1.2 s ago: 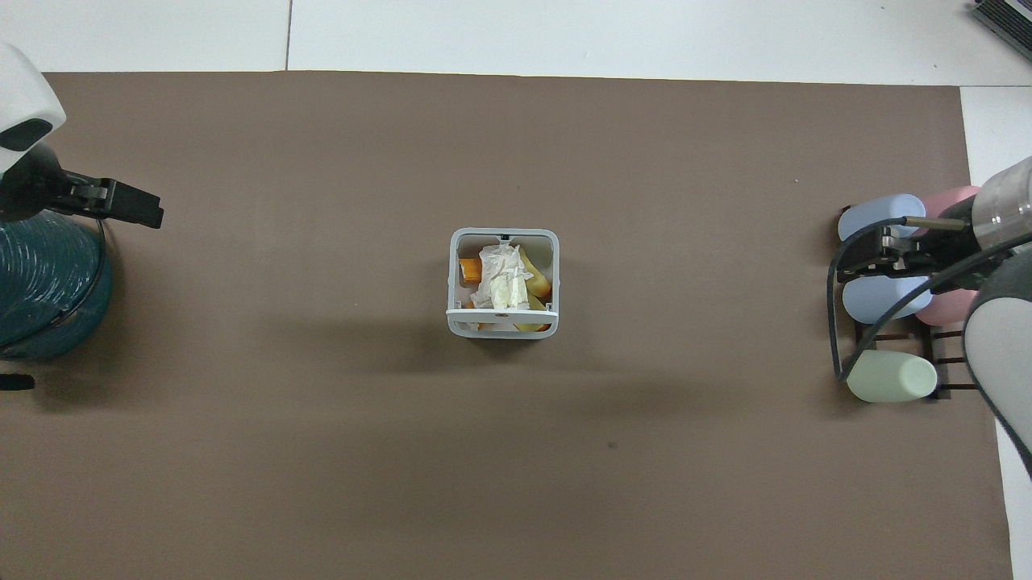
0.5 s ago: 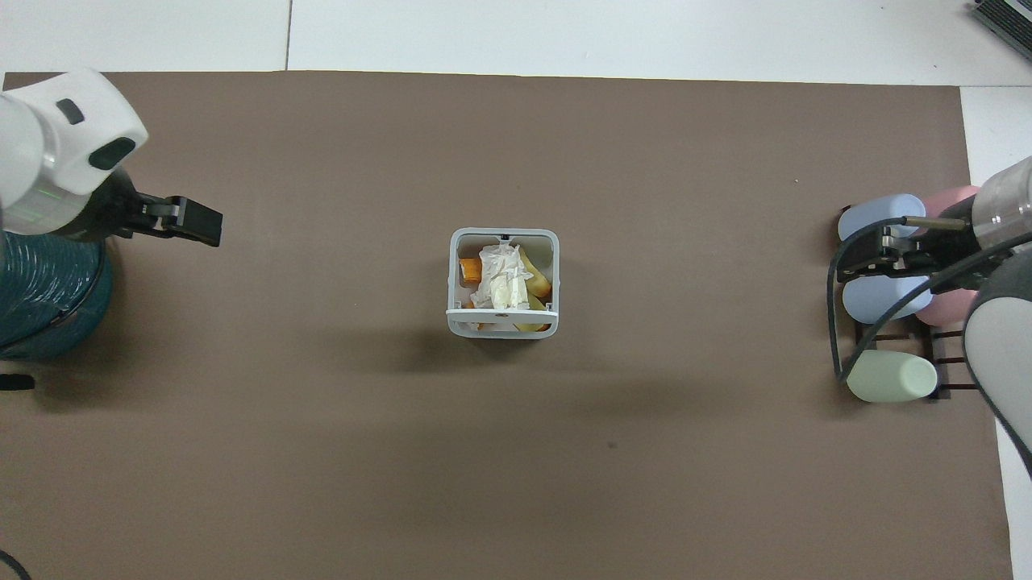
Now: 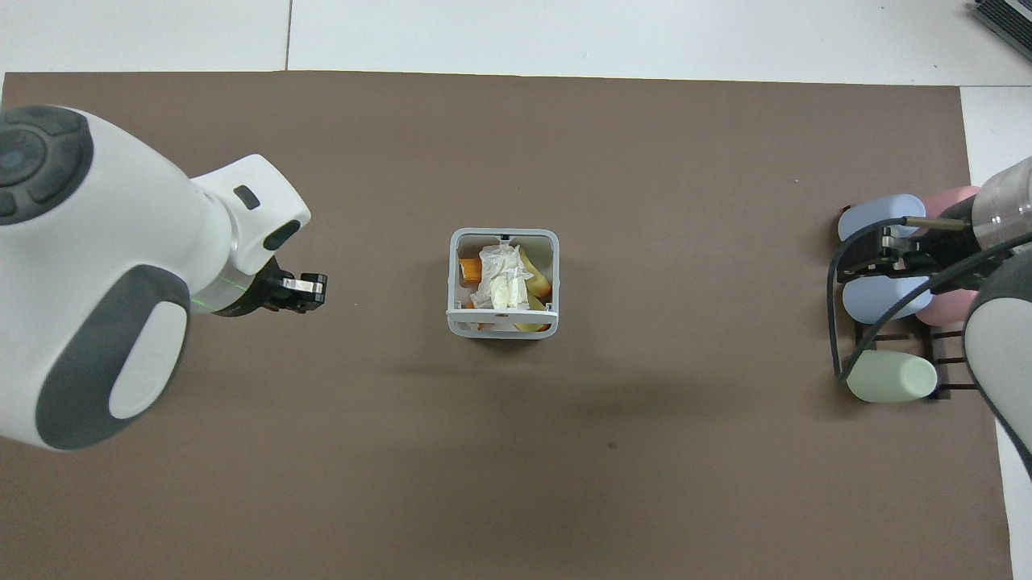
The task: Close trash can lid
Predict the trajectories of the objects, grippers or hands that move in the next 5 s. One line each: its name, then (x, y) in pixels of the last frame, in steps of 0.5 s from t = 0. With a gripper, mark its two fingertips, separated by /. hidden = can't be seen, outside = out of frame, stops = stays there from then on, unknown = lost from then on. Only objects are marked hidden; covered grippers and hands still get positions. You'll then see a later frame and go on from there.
white trash can lid: (503, 319) (503, 319) (503, 318) (503, 307) (503, 287) stops
robot's left gripper: (308, 301)/(282, 299) (406, 354)/(397, 354) (481, 356)/(478, 356) (512, 304)/(510, 305) (513, 275)/(511, 275) (522, 261)/(521, 262) (523, 262)/(521, 262) (513, 261)/(512, 261) (432, 233)/(431, 233) (304, 225)/(303, 225) (209, 226)/(205, 226)

